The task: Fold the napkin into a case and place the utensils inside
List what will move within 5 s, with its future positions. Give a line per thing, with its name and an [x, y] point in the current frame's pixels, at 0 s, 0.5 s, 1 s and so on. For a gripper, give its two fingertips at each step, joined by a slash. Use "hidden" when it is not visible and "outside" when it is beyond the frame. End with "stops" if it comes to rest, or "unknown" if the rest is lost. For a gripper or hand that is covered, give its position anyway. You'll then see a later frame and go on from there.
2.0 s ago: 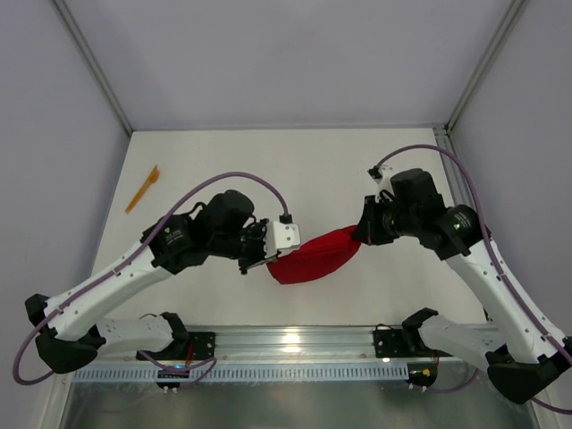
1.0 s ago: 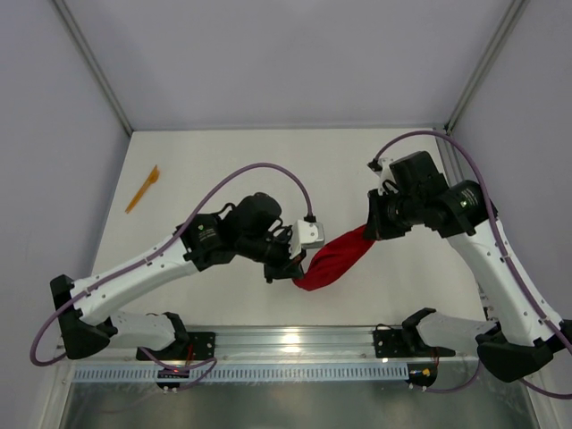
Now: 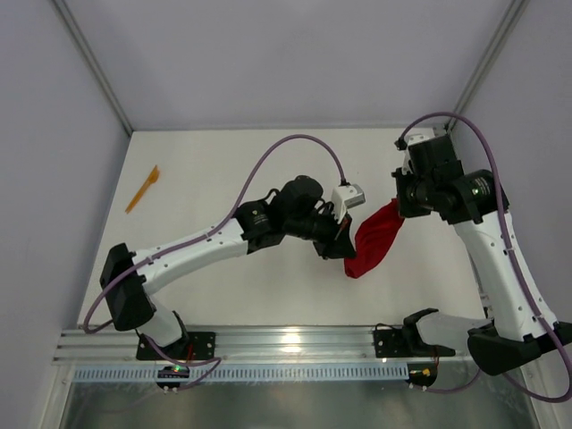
red cloth napkin: [374, 239] [346, 236] [313, 236] [287, 238] [272, 241] [263, 241] [257, 241] stops
robot's left gripper: [356, 256]/[356, 256] [335, 259]/[335, 259] [288, 240]/[288, 240] [251, 248]/[251, 248] [232, 259]/[232, 259] [222, 262]/[222, 262] [215, 264]/[215, 264] [212, 262]/[212, 262] [207, 252]/[216, 250] [228, 254]/[236, 280] [228, 265]/[225, 284]
robot's right gripper: [400, 209]/[400, 209] [363, 199]/[363, 199] [300, 201]/[300, 201] [262, 215]/[262, 215] [243, 223]/[243, 223] [224, 223]/[239, 225] [212, 209]/[235, 208] [276, 207]/[299, 201] [301, 258]/[314, 255] [292, 270]/[304, 269] [294, 253]/[306, 255]

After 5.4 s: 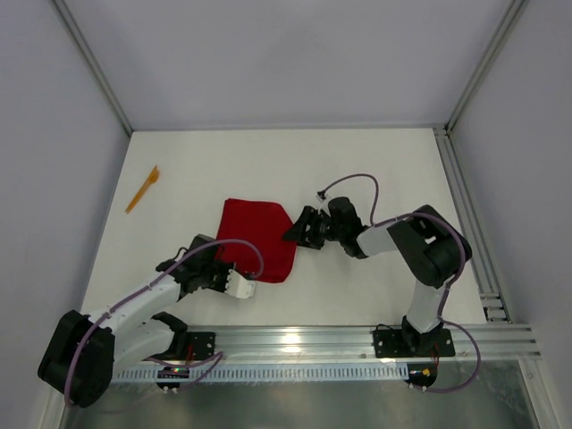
robot's left gripper: [227, 274]/[227, 274] [226, 276]/[226, 276] [226, 276]/[226, 276] [226, 276]/[226, 276] [226, 275]/[226, 275] [226, 273]/[226, 273] [224, 280]/[224, 280] [224, 282]/[224, 282] stops
robot's right gripper: [283, 237]/[294, 242] [276, 219]/[282, 223] [264, 214]/[272, 217] [270, 207]/[283, 207] [246, 216]/[259, 212] [242, 233]/[256, 227] [282, 223]/[296, 216] [255, 244]/[268, 227] [243, 247]/[255, 230] [258, 227]/[269, 216] [277, 210]/[290, 202]

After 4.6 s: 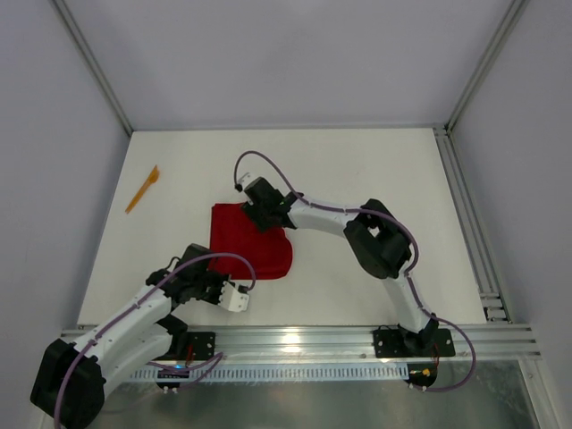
robot's left gripper: [224, 286]/[224, 286] [224, 286]/[224, 286] [218, 266]/[215, 286] [213, 266]/[207, 286] [213, 272]/[213, 274] [221, 264]/[221, 264] [221, 264]/[221, 264] [220, 262]/[220, 262] [221, 263]/[221, 263] [219, 276]/[219, 276] [221, 261]/[217, 275]
robot's right gripper: [261, 224]/[272, 214] [277, 209]/[291, 201] [276, 226]/[290, 213] [291, 266]/[297, 244] [290, 265]/[295, 242] [298, 282]/[295, 256] [292, 269]/[287, 245] [292, 264]/[286, 245] [291, 253]/[291, 253] [291, 267]/[291, 267] [289, 277]/[289, 277]

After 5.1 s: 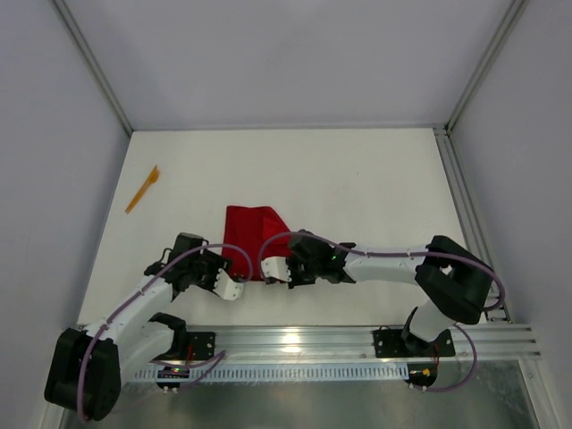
robot's left gripper: [221, 259]/[217, 275] [227, 260]/[220, 277] [230, 271]/[223, 287] [230, 265]/[223, 280] [225, 273]/[225, 273] [225, 268]/[225, 268] [224, 274]/[224, 274] [225, 275]/[225, 275] [224, 274]/[224, 274] [224, 262]/[219, 277] [229, 250]/[233, 282]
robot's right gripper: [291, 276]/[291, 276] [292, 276]/[292, 276] [292, 275]/[292, 275] [291, 275]/[291, 275] [291, 274]/[291, 274] [289, 270]/[289, 270] [293, 275]/[293, 275] [293, 278]/[293, 278] [285, 280]/[285, 280] [284, 280]/[284, 280] [276, 269]/[276, 269]

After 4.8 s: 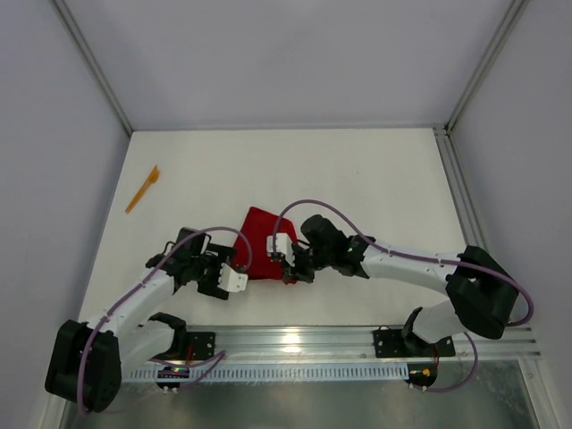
red cloth napkin: [265, 246] [265, 243] [264, 243] [264, 242] [264, 242] [264, 240] [263, 250] [267, 241] [268, 185] [270, 208] [267, 223]
robot's left gripper: [228, 256]/[223, 284] [240, 244]/[250, 274] [248, 245]/[258, 274] [236, 251]/[241, 271] [225, 254]/[228, 263] [224, 246]/[224, 246] [216, 246]/[216, 246] [215, 231]/[215, 231] [219, 164]/[219, 164] [233, 221]/[233, 221] [222, 241]/[222, 241]
robot's right gripper: [282, 278]/[282, 278] [276, 266]/[276, 266] [274, 263]/[274, 263] [274, 262]/[274, 262] [276, 264]/[276, 264] [288, 263]/[288, 263] [295, 242]/[295, 242] [298, 225]/[298, 225] [299, 154]/[299, 154] [305, 217]/[305, 217] [297, 251]/[297, 251]

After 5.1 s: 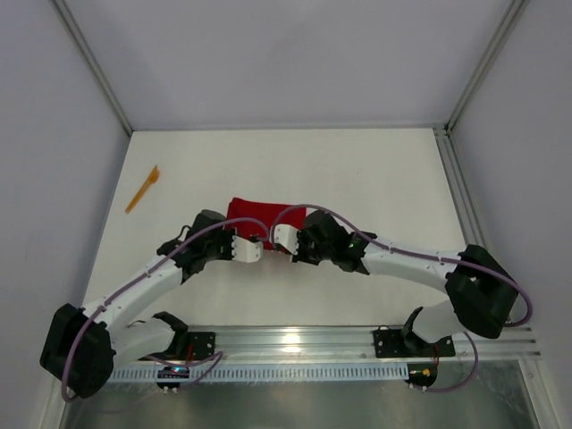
red cloth napkin: [266, 226] [264, 220] [268, 197] [268, 179] [268, 216] [261, 243] [257, 258] [257, 262] stops
robot's left gripper: [222, 238]/[222, 238] [219, 200]/[219, 200] [222, 183]/[222, 183] [227, 154]/[227, 154] [229, 236]/[229, 236] [220, 273]/[220, 273] [213, 287]/[213, 287] [209, 277]/[205, 293] [232, 260]/[228, 294] [230, 272]/[226, 305] [225, 284]/[219, 317]
robot's right gripper: [296, 251]/[296, 251] [301, 213]/[301, 213] [304, 182]/[304, 182] [306, 151]/[306, 151] [301, 250]/[301, 250] [295, 273]/[295, 273] [289, 276]/[289, 276] [293, 275]/[293, 275] [291, 277]/[291, 277] [292, 281]/[292, 281] [290, 297]/[294, 281]

